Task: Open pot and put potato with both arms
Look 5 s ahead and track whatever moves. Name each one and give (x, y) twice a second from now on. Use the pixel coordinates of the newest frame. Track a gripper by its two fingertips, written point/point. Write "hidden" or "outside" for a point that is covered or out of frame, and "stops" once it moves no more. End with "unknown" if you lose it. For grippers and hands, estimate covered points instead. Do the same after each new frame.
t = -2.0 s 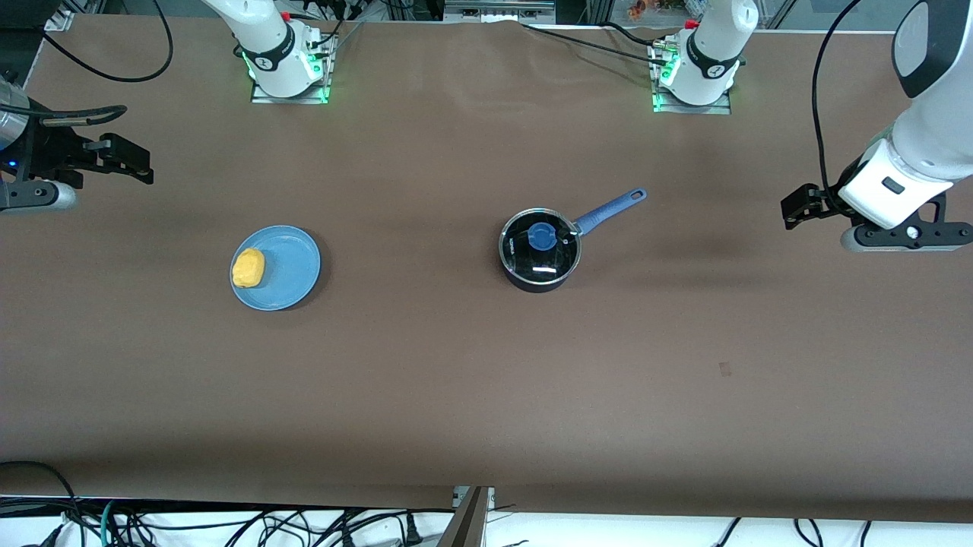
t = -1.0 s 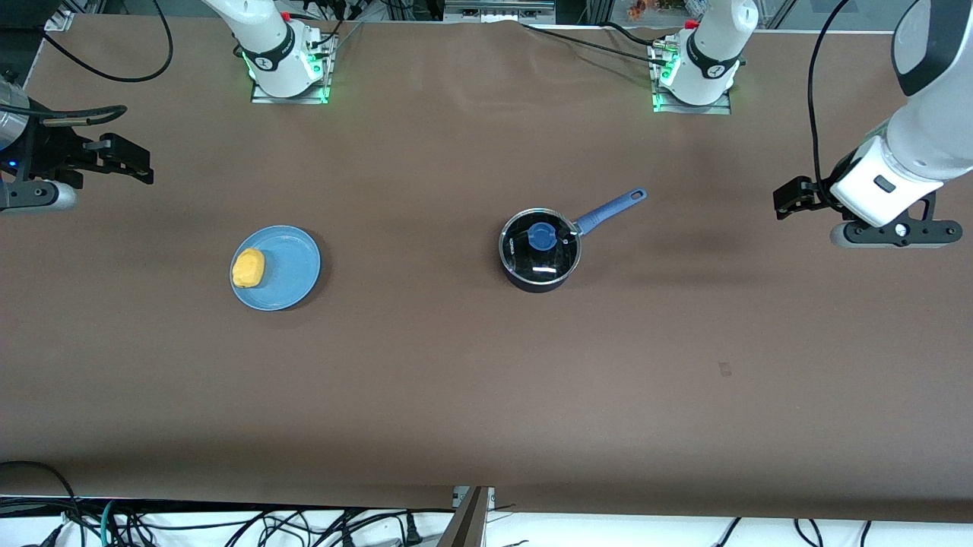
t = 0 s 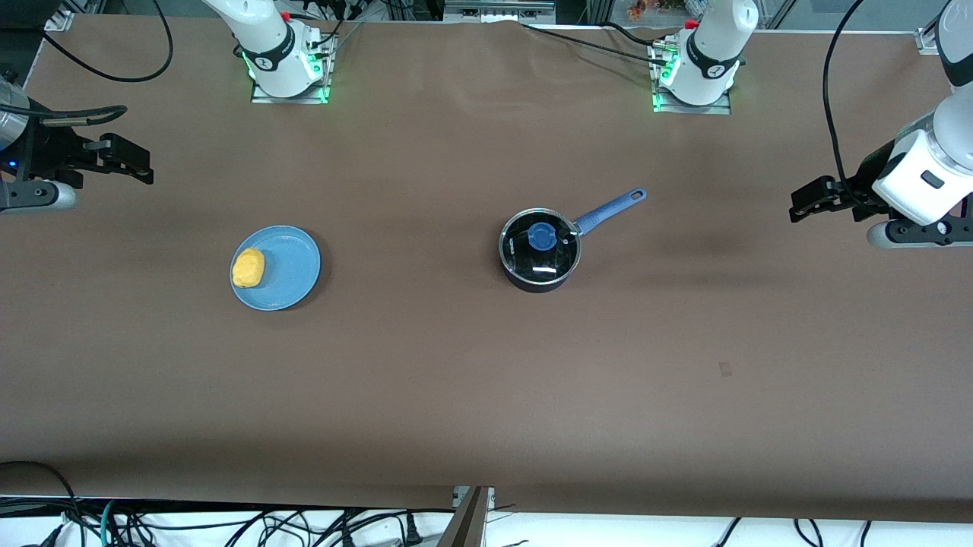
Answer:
robot's left gripper: (793, 216)/(851, 214) (791, 219)/(848, 217) (791, 222)/(848, 220) (699, 238)/(750, 231) (573, 248)/(618, 237) (534, 228)/(576, 220) (524, 229)/(565, 222) (521, 234)/(561, 226) (525, 235)/(551, 230) (526, 235)/(551, 230) (531, 229)/(558, 225)
robot's right gripper: (83, 182)/(148, 178) (83, 182)/(148, 178) (83, 182)/(148, 178) (89, 189)/(153, 185) (98, 202)/(160, 199) (117, 242)/(171, 240) (179, 287)/(224, 285) (213, 281)/(254, 280) (225, 274)/(264, 275) (235, 273)/(259, 274) (234, 277)/(258, 277)

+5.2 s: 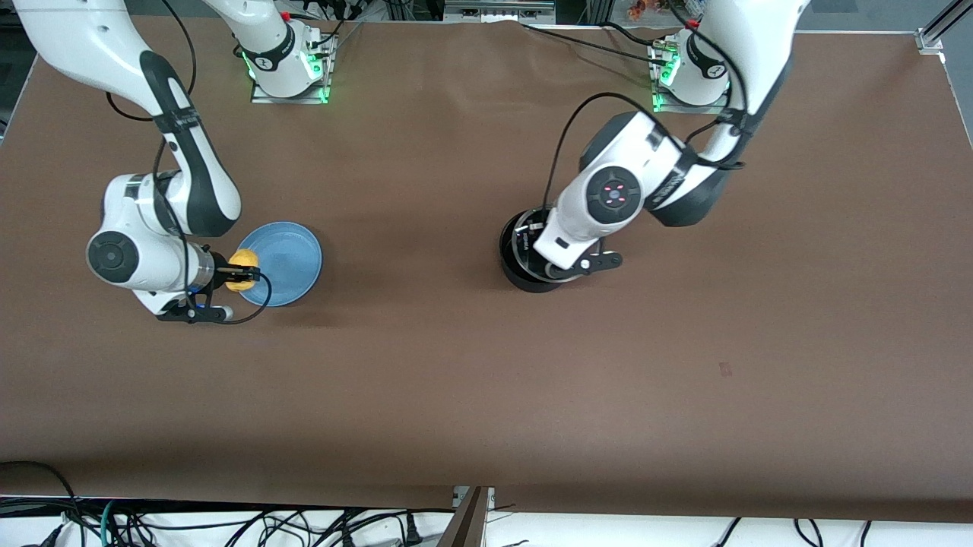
yellow potato: (242, 269) (340, 260) (439, 251) (516, 247) (528, 255) (541, 263) (547, 264) (544, 254) stops
glass lid with blue knob: (549, 245) (625, 255) (700, 266) (755, 275) (748, 283) (741, 291) stops
robot's left gripper: (540, 230)/(567, 225) (630, 234)/(661, 233) (737, 236)/(767, 240) (753, 259)/(779, 266) (736, 274)/(761, 280) (740, 285)/(781, 294) (788, 295)/(840, 303) (824, 245)/(887, 255) (797, 222)/(861, 232) (797, 199)/(861, 204) (798, 195)/(861, 199)
robot's right gripper: (228, 276)/(253, 277) (271, 274)/(298, 275) (416, 246)/(444, 250) (509, 243)/(534, 245) (518, 249)/(544, 251) (480, 254)/(524, 257) (356, 275)/(408, 270) (175, 249)/(234, 244) (108, 187)/(175, 186) (86, 168)/(154, 168) (87, 169)/(154, 168)

